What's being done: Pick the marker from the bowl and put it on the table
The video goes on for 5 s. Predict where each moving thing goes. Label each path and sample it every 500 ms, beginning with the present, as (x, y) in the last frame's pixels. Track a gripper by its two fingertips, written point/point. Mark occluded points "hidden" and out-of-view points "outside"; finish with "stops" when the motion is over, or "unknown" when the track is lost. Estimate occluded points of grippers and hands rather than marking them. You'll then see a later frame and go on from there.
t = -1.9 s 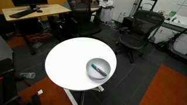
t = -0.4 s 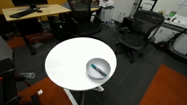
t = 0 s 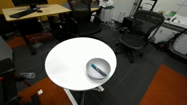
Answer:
gripper: (20, 3)/outside (45, 20)/(59, 12) (65, 38)/(77, 28) (77, 51)/(87, 41) (81, 55)/(91, 45) (82, 57)/(91, 47) (87, 62)/(96, 52) (92, 65)/(100, 56) (95, 69)/(101, 60) (96, 70)/(102, 62) (96, 72)/(101, 64)

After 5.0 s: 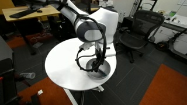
teal marker: (99, 70) (99, 70) (98, 71) (98, 70) (95, 63) (92, 57) (89, 53) (85, 52) (83, 52) (83, 55) (83, 57)
gripper: (96, 72)/(101, 64) (98, 74)/(103, 67) (100, 74)/(102, 71) (101, 74)/(102, 72) (101, 69)/(102, 67) (98, 61)/(99, 59) (91, 54)/(92, 53) (86, 51)/(87, 50) (85, 55)/(86, 53) (86, 57)/(87, 56) (85, 59)/(87, 54)

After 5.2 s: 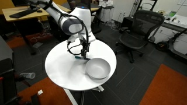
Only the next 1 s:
gripper: (85, 58)/(88, 52) (85, 52)/(88, 45) (83, 48)/(86, 41)

